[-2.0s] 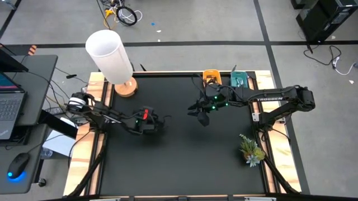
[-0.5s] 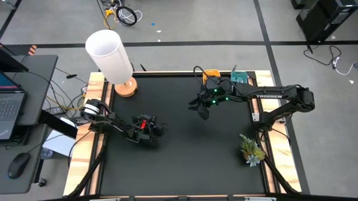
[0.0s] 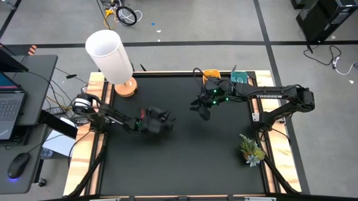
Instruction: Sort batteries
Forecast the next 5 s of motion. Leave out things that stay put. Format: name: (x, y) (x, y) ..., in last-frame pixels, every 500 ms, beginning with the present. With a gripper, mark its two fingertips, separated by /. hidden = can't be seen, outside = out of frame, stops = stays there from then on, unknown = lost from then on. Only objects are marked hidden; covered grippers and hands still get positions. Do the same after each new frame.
left gripper: (171, 126)/(171, 128) (186, 100)/(186, 103) (196, 97)/(196, 99) (206, 93)/(206, 95) (206, 94)/(206, 96) (205, 92)/(205, 94) (205, 93)/(205, 95) (205, 93)/(205, 95) (206, 92)/(205, 95) (204, 89)/(202, 96) (205, 90)/(202, 96)
right gripper: (190, 104)/(190, 109) (200, 102)/(199, 107) (203, 99)/(202, 103) (206, 95)/(205, 99) (202, 94)/(200, 98) (200, 89)/(197, 97) (199, 88)/(196, 96) (200, 90)/(198, 96) (202, 92)/(201, 95) (204, 92)/(203, 95) (205, 94)/(204, 97)

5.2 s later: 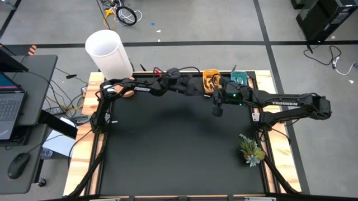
dark battery: (207, 97) (209, 97) (210, 98) (211, 100) (212, 101) (213, 98) (213, 94) (214, 92) (213, 87) (212, 83) (212, 83)
left gripper: (205, 90)/(202, 97) (197, 89)/(195, 94) (186, 93)/(183, 98) (175, 97)/(170, 101) (175, 96)/(170, 100) (176, 91)/(171, 96) (177, 90)/(171, 94) (177, 90)/(172, 94) (178, 89)/(173, 94) (179, 92)/(174, 97) (181, 97)/(176, 102)
right gripper: (205, 95)/(205, 98) (206, 95)/(206, 98) (208, 97)/(208, 100) (210, 99)/(209, 101) (211, 99)/(211, 102) (212, 97)/(211, 99) (213, 93)/(212, 96) (214, 91)/(213, 96) (215, 89)/(214, 95) (219, 88)/(218, 94) (225, 86)/(226, 91)

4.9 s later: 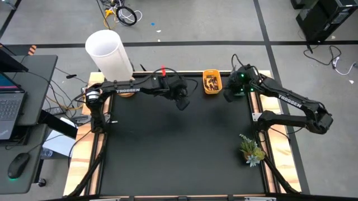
left gripper: (180, 95)/(176, 100) (181, 101)/(176, 106) (178, 103)/(172, 107) (176, 102)/(170, 106) (175, 102)/(169, 106) (164, 110)/(158, 113) (144, 118)/(138, 121) (136, 118)/(130, 121) (133, 118)/(128, 122) (127, 119)/(124, 124) (121, 119)/(120, 124)
right gripper: (224, 87)/(224, 92) (229, 87)/(232, 91) (232, 88)/(236, 92) (231, 88)/(234, 92) (222, 87)/(224, 91) (209, 95)/(209, 100) (196, 111)/(196, 116) (184, 115)/(184, 120) (182, 113)/(182, 118) (185, 115)/(185, 120) (184, 116)/(184, 120)

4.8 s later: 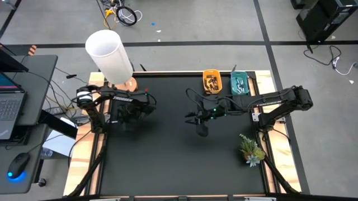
left gripper: (122, 119)/(121, 124) (119, 118)/(119, 124) (117, 119)/(117, 124) (116, 120)/(116, 124) (116, 120)/(116, 124) (117, 119)/(117, 123) (121, 114)/(120, 119) (124, 112)/(121, 117) (123, 115)/(119, 119) (121, 121)/(116, 124) (120, 124)/(115, 127)
right gripper: (185, 117)/(185, 122) (184, 114)/(183, 118) (184, 112)/(183, 117) (184, 111)/(184, 116) (184, 112)/(184, 117) (184, 113)/(184, 118) (183, 112)/(183, 117) (177, 116)/(177, 120) (164, 121)/(165, 126) (155, 121)/(156, 125) (153, 118)/(154, 122)

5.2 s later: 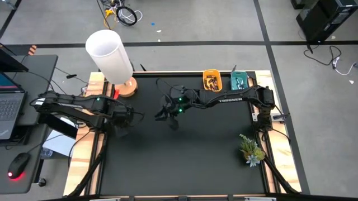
silver-tipped battery: hidden hidden (114, 122) (114, 122) (114, 122) (114, 122) (114, 122) (114, 122) (115, 122) (114, 127) (111, 136)
left gripper: (120, 124)/(115, 127) (123, 127)/(117, 130) (123, 127)/(119, 131) (122, 125)/(120, 130) (122, 121)/(121, 127) (121, 120)/(121, 125) (119, 120)/(119, 124) (116, 120)/(116, 124) (116, 121)/(117, 123) (122, 121)/(122, 123) (128, 124)/(125, 127)
right gripper: (154, 116)/(155, 120) (155, 117)/(156, 120) (156, 122)/(156, 124) (159, 122)/(160, 124) (165, 119)/(165, 121) (169, 117)/(169, 119) (170, 115)/(170, 117) (172, 113)/(172, 115) (172, 111)/(173, 114) (172, 109)/(172, 112) (173, 115)/(174, 117)

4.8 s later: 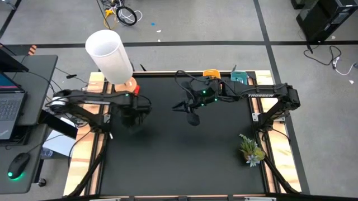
left gripper: (129, 121)/(127, 123) (126, 130)/(122, 132) (121, 137)/(117, 139) (118, 139)/(114, 142) (116, 137)/(113, 141) (115, 135)/(112, 139) (113, 133)/(111, 137) (113, 132)/(112, 135) (114, 131)/(113, 133) (114, 130)/(114, 133) (113, 132)/(112, 135)
right gripper: (172, 108)/(172, 111) (175, 125)/(176, 128) (168, 122)/(168, 125) (168, 125)/(169, 127) (171, 130)/(172, 133) (173, 134)/(173, 137) stops

